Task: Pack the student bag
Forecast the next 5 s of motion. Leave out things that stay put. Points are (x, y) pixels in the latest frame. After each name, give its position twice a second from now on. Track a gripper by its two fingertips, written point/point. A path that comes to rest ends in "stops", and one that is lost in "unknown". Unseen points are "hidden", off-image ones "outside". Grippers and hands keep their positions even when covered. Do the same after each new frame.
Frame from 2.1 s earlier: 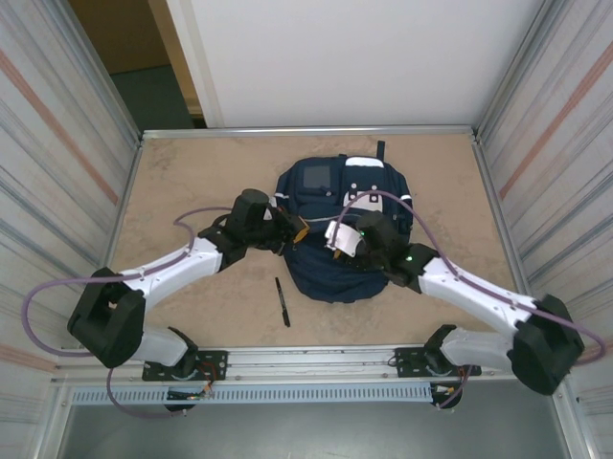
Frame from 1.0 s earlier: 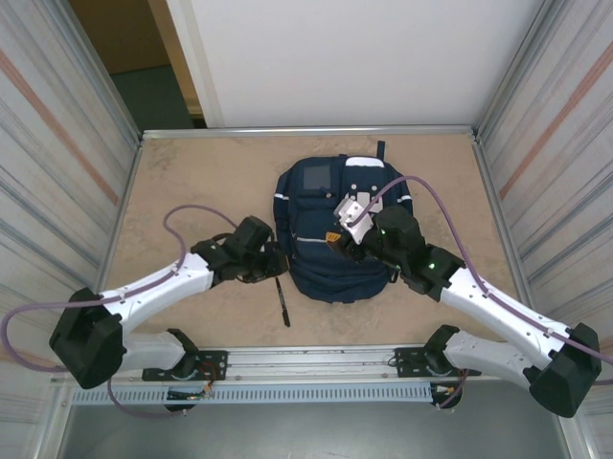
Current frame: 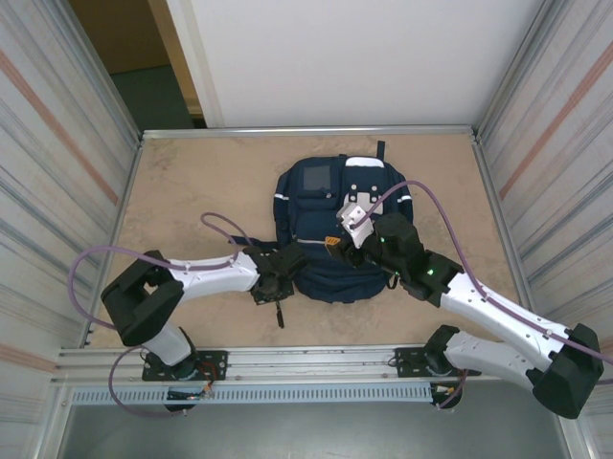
black pen: (278, 304) (268, 277) (268, 263) (273, 257) (310, 242) (347, 226) (363, 221) (364, 223) (352, 238) (334, 252) (329, 253)
robot's left gripper: (262, 283)/(265, 283) (247, 261)/(249, 260) (244, 241)/(245, 241) (257, 243)/(258, 242) (254, 251)/(270, 240) (285, 249)/(301, 242) (288, 251)/(309, 240) (290, 250)/(302, 244) (286, 233)/(286, 232) (290, 233)/(290, 233) (293, 233)/(293, 233)
robot's right gripper: (328, 235)/(341, 221) (310, 254)/(322, 241) (264, 268)/(278, 261) (268, 266)/(274, 264) (284, 261)/(287, 260) (347, 224)/(350, 224) (362, 228)/(365, 228) (363, 229)/(366, 228) (350, 245)/(353, 243) (334, 274)/(336, 270) (342, 256)/(343, 252)

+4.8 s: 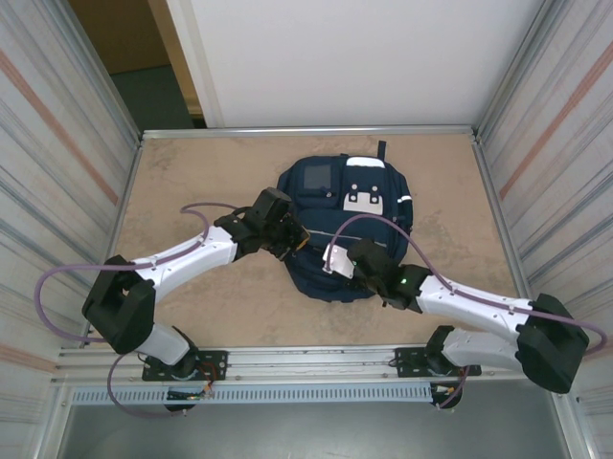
navy blue backpack: (343, 225) (343, 225) (343, 225) (343, 225) (343, 225) (345, 228) (327, 228) (295, 225) stops
robot's left gripper: (293, 233)/(293, 233) (295, 231)/(295, 231) (295, 230)/(295, 230) (268, 239)/(290, 232) (271, 210)/(297, 215) (294, 221)/(304, 224) (286, 253)/(294, 254) (284, 275)/(293, 276) (275, 262)/(288, 263) (260, 259)/(278, 256) (277, 253)/(277, 253)
robot's right gripper: (342, 260)/(344, 256) (343, 243)/(347, 232) (338, 243)/(346, 228) (346, 246)/(362, 229) (379, 232)/(405, 234) (384, 242)/(399, 247) (374, 246)/(381, 249) (344, 207)/(353, 210) (346, 195)/(360, 198) (337, 260)/(349, 256) (312, 279)/(323, 272)

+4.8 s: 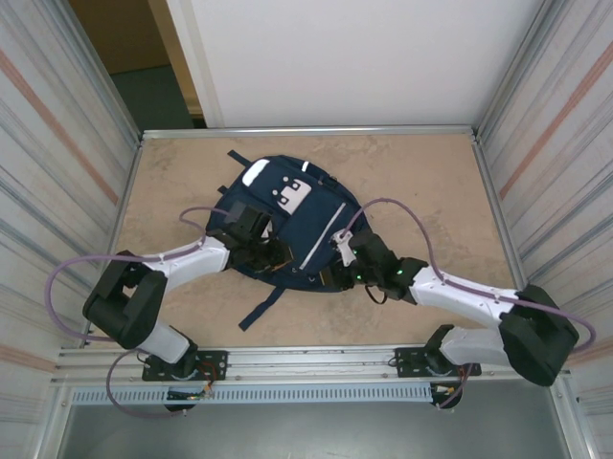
navy blue backpack: (289, 225) (295, 226) (300, 228) (304, 228) (306, 225) (306, 223) (306, 223) (302, 210) (296, 204) stops
robot's left gripper: (272, 257)/(277, 255) (285, 249)/(286, 249) (291, 250)/(292, 250) (298, 249)/(298, 249) (301, 247)/(301, 247) (304, 244)/(304, 244) (299, 242)/(300, 241) (286, 234)/(287, 234) (263, 242)/(276, 234) (280, 243)/(289, 236) (289, 236)/(290, 235)
robot's right gripper: (322, 272)/(332, 266) (307, 271)/(321, 265) (314, 277)/(331, 274) (317, 277)/(333, 273) (315, 269)/(327, 268) (319, 263)/(320, 263) (326, 261)/(327, 261) (333, 257)/(333, 257) (310, 268)/(313, 267) (312, 255)/(325, 253) (308, 253)/(323, 251)

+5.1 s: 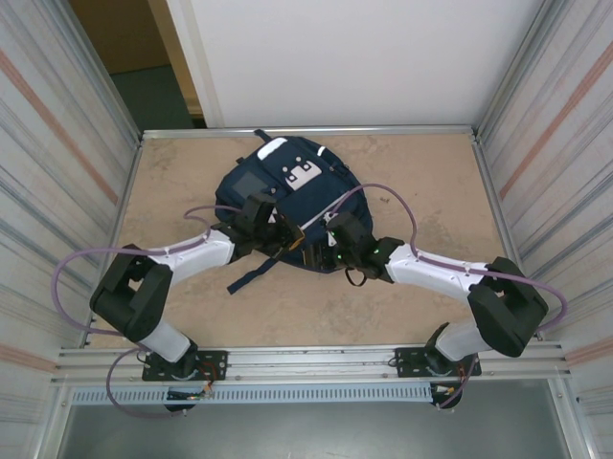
navy blue backpack: (295, 202) (297, 203) (293, 205) (286, 207) (283, 202) (282, 195) (281, 188) (282, 184) (280, 187) (279, 189) (279, 194)
robot's left gripper: (290, 234)/(290, 233) (294, 233)/(295, 232) (291, 234)/(292, 233) (268, 241)/(268, 240) (245, 226)/(252, 220) (242, 239)/(256, 228) (260, 227)/(273, 214) (264, 216)/(264, 216) (260, 215)/(260, 215) stops
robot's right gripper: (307, 254)/(323, 252) (304, 251)/(317, 250) (317, 249)/(318, 249) (329, 242)/(329, 242) (305, 258)/(306, 258) (321, 229)/(339, 228) (317, 226)/(335, 224) (309, 228)/(327, 223) (300, 227)/(317, 220) (300, 227)/(312, 222) (304, 224)/(305, 224)

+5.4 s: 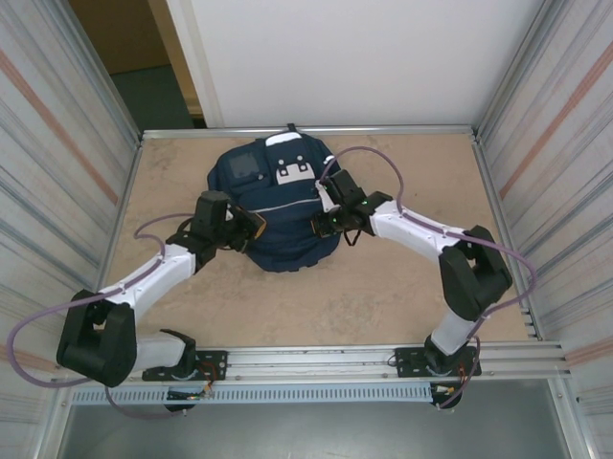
navy blue backpack: (278, 199) (301, 206) (294, 216) (289, 220) (302, 224) (311, 227) (311, 229) (307, 229) stops
robot's left gripper: (249, 221)/(249, 221) (236, 214)/(242, 206) (237, 239)/(247, 225) (242, 238)/(242, 238) (243, 224)/(251, 217) (245, 239)/(255, 228) (247, 240)/(247, 240) (242, 243)/(244, 240) (167, 237)/(196, 216) (159, 243)/(195, 238) (163, 233)/(198, 231)
robot's right gripper: (317, 223)/(318, 223) (302, 238)/(302, 238) (276, 252)/(277, 252) (274, 256)/(275, 256) (294, 252)/(295, 251) (277, 264)/(277, 263) (291, 264)/(291, 264) (297, 258)/(303, 254) (354, 200)/(386, 191) (424, 224)/(458, 234) (408, 223)/(440, 226)

